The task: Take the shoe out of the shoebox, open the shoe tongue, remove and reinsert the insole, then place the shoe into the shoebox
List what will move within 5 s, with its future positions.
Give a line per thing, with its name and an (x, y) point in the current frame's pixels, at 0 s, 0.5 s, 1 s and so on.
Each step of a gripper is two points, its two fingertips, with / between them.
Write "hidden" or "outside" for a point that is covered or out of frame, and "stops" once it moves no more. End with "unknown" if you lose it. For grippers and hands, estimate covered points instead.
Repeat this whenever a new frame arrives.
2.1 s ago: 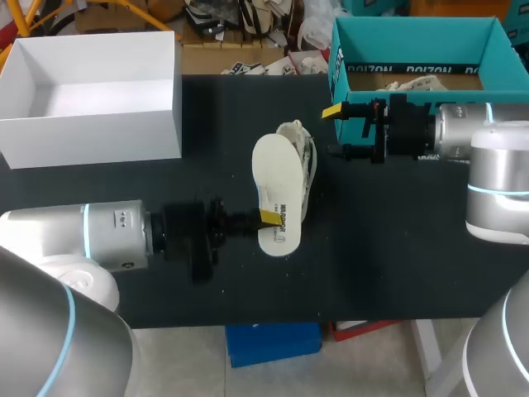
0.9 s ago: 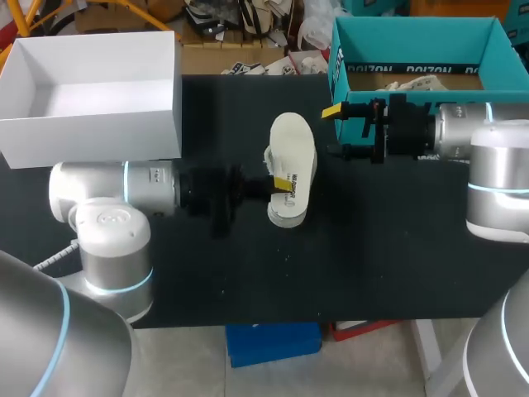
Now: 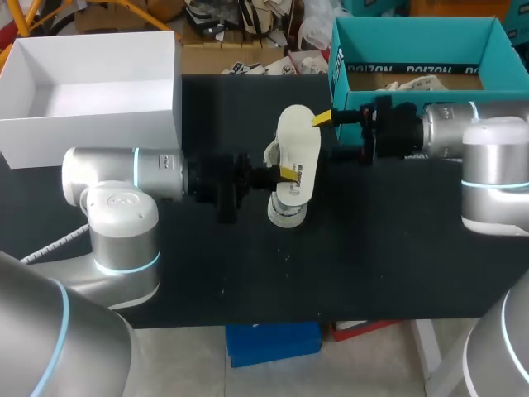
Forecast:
robot's left gripper: (297, 179)/(297, 180) (297, 179)/(297, 180) (297, 179)/(297, 180) (297, 179)/(297, 180) (298, 177)/(296, 181) (301, 166)/(283, 189) (297, 162)/(267, 189) (300, 162)/(262, 184) (303, 163)/(260, 183) (309, 165)/(264, 178) (317, 164)/(271, 173)
robot's right gripper: (311, 124)/(312, 153) (300, 134)/(301, 162) (305, 127)/(307, 153) (298, 142)/(299, 148) (295, 147)/(295, 148) stops

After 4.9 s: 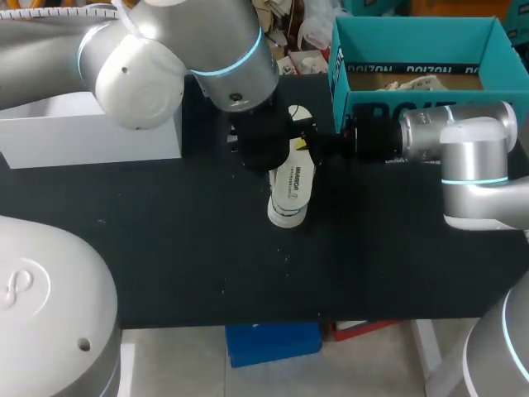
robot's left gripper: (316, 164)/(270, 174) (315, 166)/(269, 175) (316, 156)/(270, 163) (307, 131)/(263, 139) (303, 103)/(261, 109) (305, 87)/(265, 94) (318, 101)/(276, 108) (323, 131)/(279, 139) (322, 146)/(278, 159) (303, 154)/(267, 175) (295, 154)/(268, 178)

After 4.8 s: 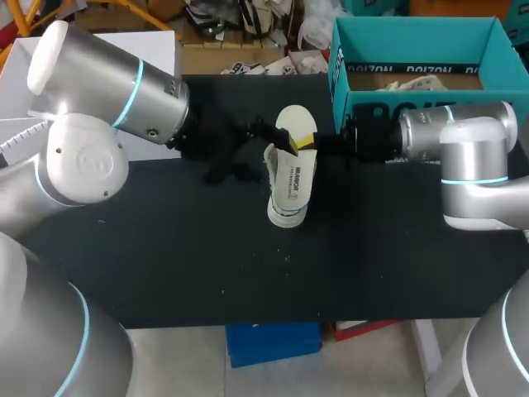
white insole: (295, 156) (295, 156) (295, 156) (295, 156) (295, 156) (295, 156) (294, 156) (283, 172) (269, 193) (259, 211) (255, 222)
robot's left gripper: (297, 153)/(267, 177) (289, 157)/(268, 185) (273, 158)/(266, 185) (273, 150)/(276, 174) (289, 148)/(289, 163) (298, 153)/(297, 161) (297, 159)/(296, 160) (291, 167)/(291, 169) (272, 190)/(271, 193) (261, 212)/(259, 214) (258, 222)/(257, 224)
robot's right gripper: (295, 147)/(295, 148) (295, 147)/(295, 148) (295, 147)/(295, 148) (295, 147)/(295, 148) (295, 147)/(295, 148) (295, 147)/(295, 148) (295, 147)/(295, 148) (307, 137)/(312, 158) (339, 138)/(350, 168) (368, 148)/(382, 179) (385, 152)/(401, 183)

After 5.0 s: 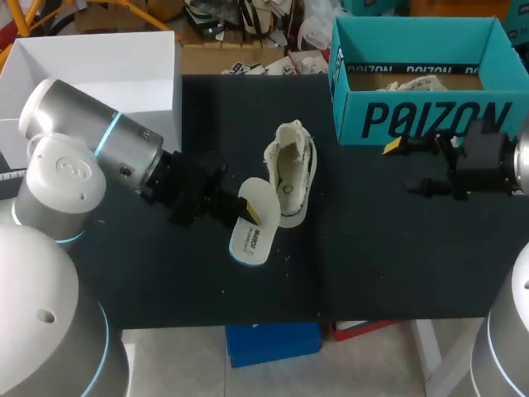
white insole: (255, 222) (255, 218) (267, 209) (275, 205) (278, 200) (282, 192) (284, 186) (285, 188) (285, 190) (287, 187) (289, 182)
robot's left gripper: (258, 222)/(257, 224) (258, 219)/(256, 220) (270, 210)/(268, 212) (277, 208)/(276, 209) (279, 200)/(278, 202) (286, 195)/(284, 196) (286, 184)/(284, 186) (299, 174)/(285, 190) (290, 190)/(274, 204) (279, 201)/(277, 202) (284, 197)/(283, 198)

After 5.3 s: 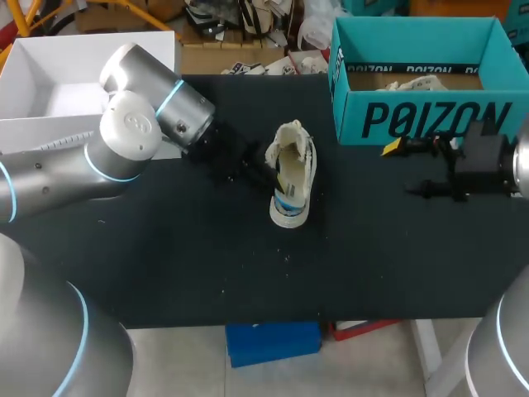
robot's left gripper: (285, 192)/(284, 194) (286, 189)/(284, 191) (298, 184)/(277, 205) (286, 194)/(276, 203) (280, 199)/(280, 199) (284, 195)/(283, 195) (295, 196)/(284, 204) (279, 192)/(274, 194) (277, 196)/(277, 196) (279, 200)/(279, 200) (284, 201)/(284, 201)

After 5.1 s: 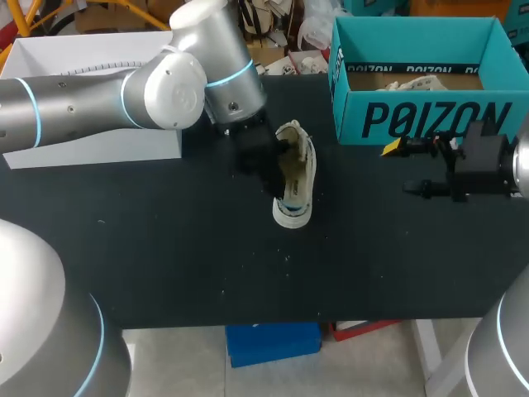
robot's left gripper: (284, 198)/(284, 198) (288, 199)/(288, 199) (291, 205)/(291, 205) (294, 208)/(294, 208) (286, 191)/(286, 191) (263, 178)/(261, 178) (268, 173)/(236, 177) (269, 169)/(228, 174) (270, 164)/(229, 168) (281, 157)/(241, 164) (280, 151)/(241, 161)

